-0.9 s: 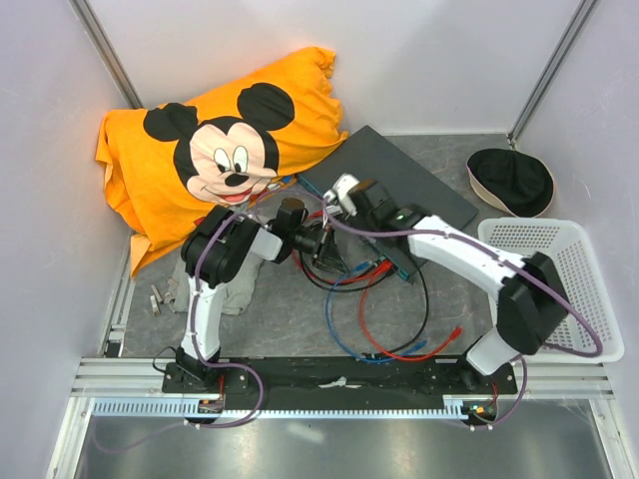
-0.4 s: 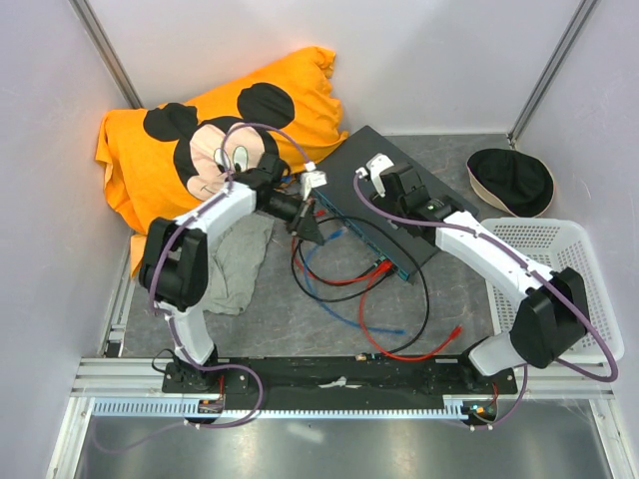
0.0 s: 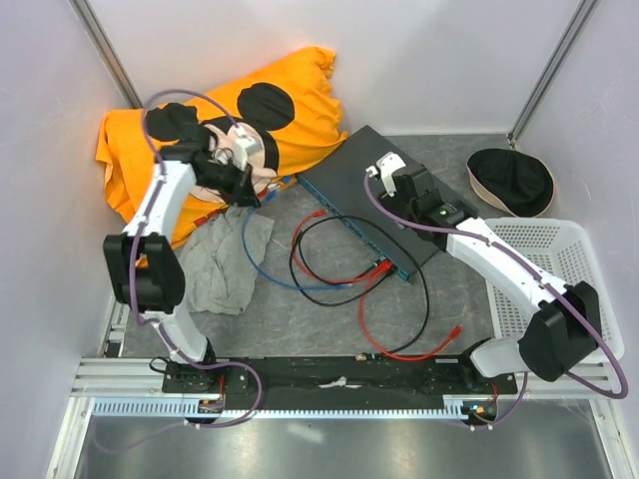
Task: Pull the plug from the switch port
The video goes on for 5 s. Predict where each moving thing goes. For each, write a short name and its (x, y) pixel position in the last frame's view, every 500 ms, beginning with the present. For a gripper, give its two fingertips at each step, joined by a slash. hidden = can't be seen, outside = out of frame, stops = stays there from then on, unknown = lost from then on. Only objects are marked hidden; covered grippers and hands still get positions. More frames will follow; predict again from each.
blue network cable: (280, 255) (273, 257) (267, 259) (260, 261) (254, 263) (248, 265) (241, 267) (235, 269) (228, 271) (222, 273) (216, 275)
robot's left gripper: (259, 206)/(259, 206) (199, 214)/(199, 214) (172, 234)/(199, 242) (319, 197)/(330, 208) (363, 235)/(368, 238) (364, 253)/(368, 256) (370, 254)/(373, 255) (375, 261)/(381, 263) (380, 256)/(388, 256) stops
robot's right gripper: (402, 210)/(419, 198) (408, 212)/(426, 200) (406, 227)/(423, 214) (400, 242)/(419, 227) (409, 239)/(430, 229) (402, 240)/(421, 231) (399, 242)/(419, 233) stops

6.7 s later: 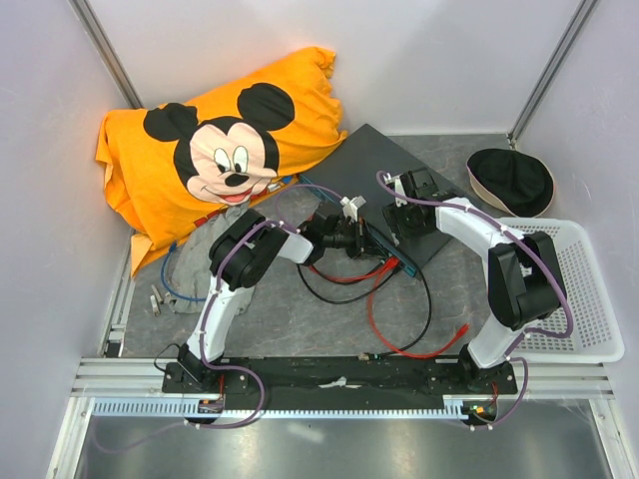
robot's left gripper: (387, 256)/(387, 256) (386, 257)/(386, 257) (384, 259)/(384, 259) (377, 263)/(377, 263) (369, 282)/(370, 282) (350, 263)/(355, 261) (370, 263)/(377, 262) (379, 262)/(385, 260) stops

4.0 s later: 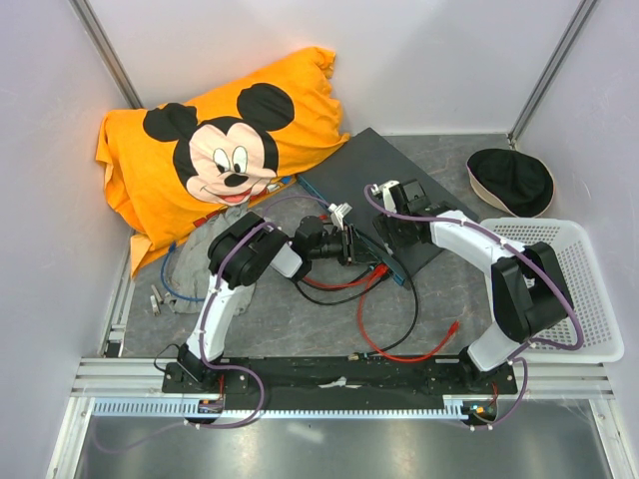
robot's left gripper: (378, 261)/(381, 260) (378, 261)/(380, 261) (379, 262)/(381, 262) (380, 263)/(380, 263) (380, 263)/(380, 263) (379, 265)/(379, 265) (378, 267)/(378, 267) (359, 300)/(359, 300) (351, 311)/(353, 311) (353, 271)/(359, 272) (368, 264)/(374, 266)

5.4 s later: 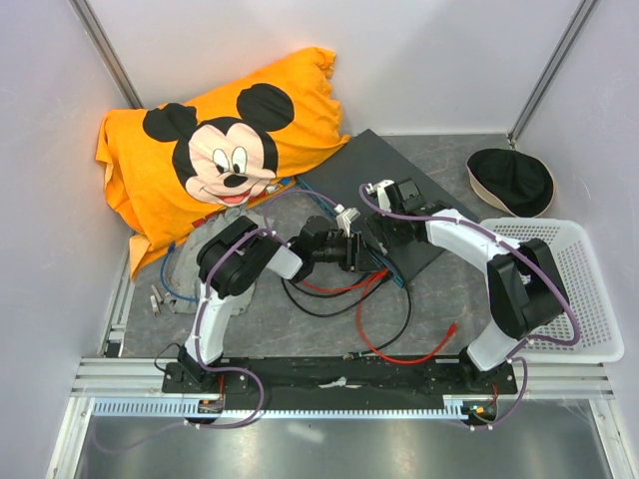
robot's left gripper: (376, 267)/(383, 269) (376, 262)/(380, 262) (376, 264)/(381, 263) (376, 265)/(381, 264) (377, 265)/(378, 265) (378, 266)/(379, 266) (377, 268)/(378, 268) (370, 281)/(370, 281) (353, 282)/(360, 279) (370, 267)/(377, 263) (377, 268)/(383, 265)

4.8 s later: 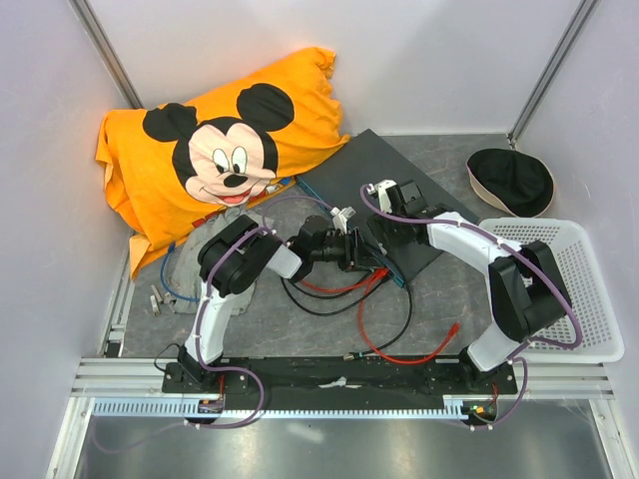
black network cable: (351, 287) (351, 287) (351, 287) (351, 287) (346, 288) (339, 288) (330, 288) (313, 277) (280, 258) (270, 269) (272, 272)
red network cable: (326, 266) (326, 266) (326, 266) (326, 266) (322, 267) (316, 269) (314, 270) (315, 270) (306, 270) (297, 278) (297, 280)
red network cable: (395, 327) (395, 327) (395, 327) (395, 327) (388, 331) (379, 335) (377, 336) (376, 336) (371, 337) (368, 341) (368, 342)
robot's left gripper: (376, 269)/(383, 266) (375, 266)/(380, 264) (376, 266)/(377, 266) (377, 267)/(377, 267) (368, 272)/(368, 272) (362, 277)/(362, 277) (335, 272)/(335, 272) (336, 264)/(336, 264) (267, 233)/(267, 233) (253, 211)/(262, 213) (331, 226)/(336, 230)

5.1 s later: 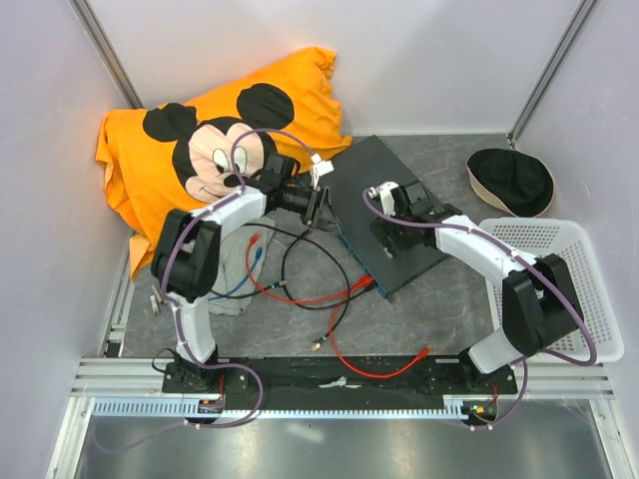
robot's left gripper: (339, 231)/(344, 233) (352, 268)/(358, 270) (357, 272)/(362, 274) (360, 280)/(363, 280) (364, 276)/(368, 276) (361, 273)/(368, 272) (367, 275)/(372, 274) (368, 277)/(370, 276) stops
robot's right gripper: (386, 250)/(409, 234) (393, 255)/(415, 240) (396, 261)/(419, 246) (396, 262)/(420, 247) (397, 261)/(421, 247) (394, 260)/(418, 246) stops

